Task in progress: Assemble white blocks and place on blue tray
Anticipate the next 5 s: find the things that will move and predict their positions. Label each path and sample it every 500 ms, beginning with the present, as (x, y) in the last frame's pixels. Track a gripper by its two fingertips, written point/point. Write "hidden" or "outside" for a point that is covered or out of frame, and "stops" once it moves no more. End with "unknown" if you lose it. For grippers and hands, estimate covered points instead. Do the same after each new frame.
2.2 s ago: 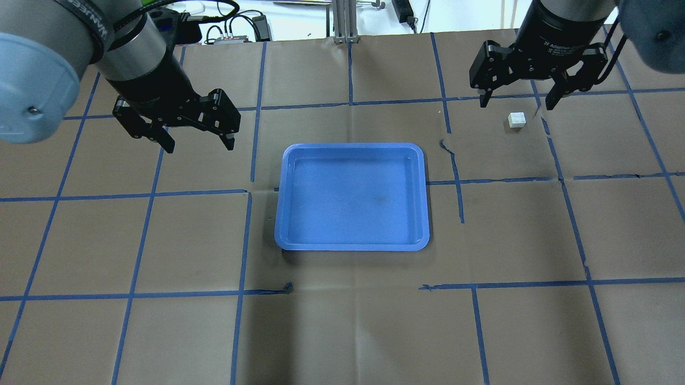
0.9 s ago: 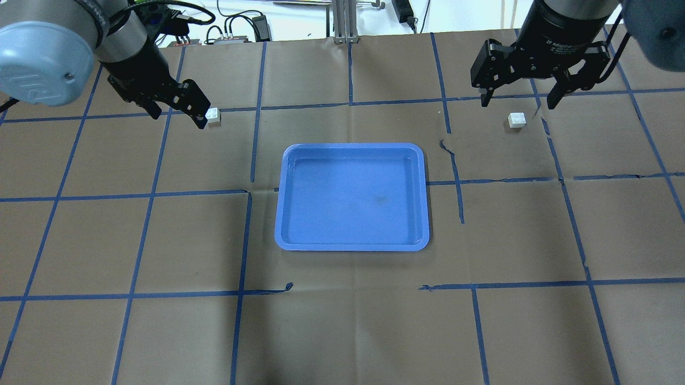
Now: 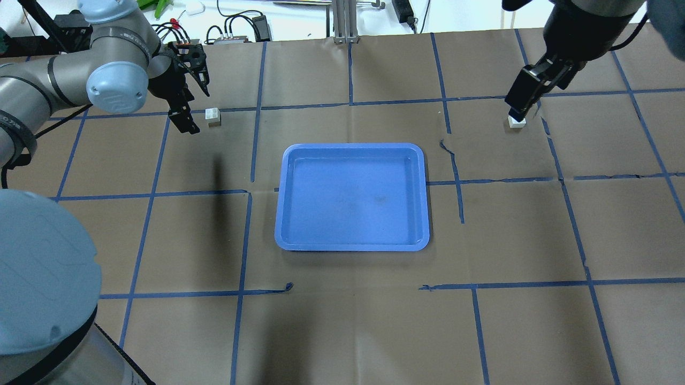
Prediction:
white block: (213, 115) (213, 115) (213, 115) (213, 115) (217, 108) (222, 101) (266, 114) (334, 165) (347, 194) (349, 201) (349, 201)
robot's left gripper: (189, 100)/(194, 130) (202, 96)/(199, 126) (207, 98)/(204, 126) (210, 109)/(208, 125) (206, 103)/(205, 115) (229, 97)/(228, 110) (283, 122)/(282, 135) (327, 164)/(327, 177) (340, 190)/(341, 204) (342, 186)/(343, 206) (312, 157)/(316, 192)
robot's right gripper: (516, 116)/(557, 88) (599, 114)/(616, 75) (629, 97)/(623, 54) (606, 84)/(592, 44) (582, 95)/(568, 59) (560, 106)/(549, 74) (543, 117)/(534, 88) (532, 126)/(525, 98) (524, 134)/(517, 105) (524, 135)/(517, 107) (523, 135)/(517, 111)

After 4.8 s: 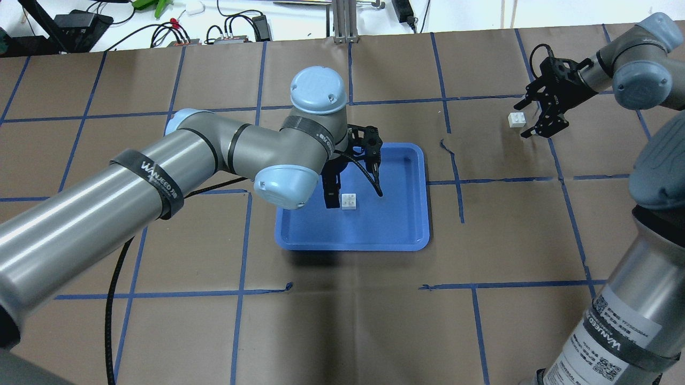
white block: (517, 120) (517, 120) (517, 120) (517, 114) (517, 95) (485, 98) (434, 116) (395, 145) (378, 175) (372, 189) (367, 196)
robot's left gripper: (331, 170)/(333, 199) (275, 148)/(284, 186) (234, 148)/(267, 181) (189, 136)/(242, 142) (177, 118)/(233, 119) (174, 114)/(231, 113) stops
robot's right gripper: (523, 135)/(517, 109) (523, 132)/(519, 115) (523, 127)/(520, 114) (523, 123)/(521, 112) (524, 99)/(522, 87) (500, 91)/(497, 78) (446, 116)/(442, 103) (395, 151)/(393, 138) (384, 187)/(383, 173) (375, 199)/(375, 185) (371, 205)/(371, 191)

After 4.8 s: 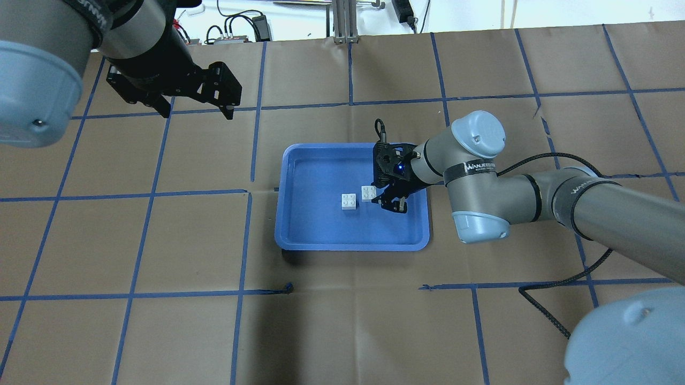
robot's left gripper: (172, 112)/(229, 113) (171, 110)/(229, 111) (170, 110)/(228, 110) (169, 109)/(227, 109) (169, 109)/(227, 109) (168, 112)/(227, 111) (162, 116)/(221, 116) (154, 115)/(214, 114) stops
robot's right gripper: (373, 203)/(373, 189) (369, 208)/(369, 194) (369, 210)/(368, 196) (368, 209)/(368, 195) (367, 207)/(367, 193) (367, 207)/(368, 194) (367, 211)/(368, 191) (369, 215)/(371, 180) (369, 206)/(374, 171) (384, 184)/(394, 149) (431, 155)/(457, 128)

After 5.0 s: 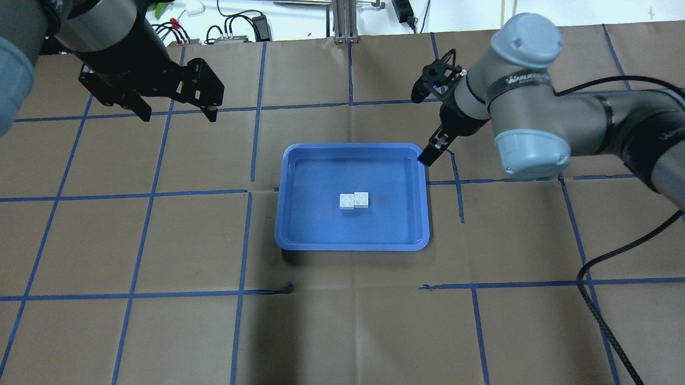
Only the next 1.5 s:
robot's right gripper: (429, 156)/(454, 129) (466, 131)/(509, 120) (483, 110)/(538, 110) (475, 106)/(533, 109)

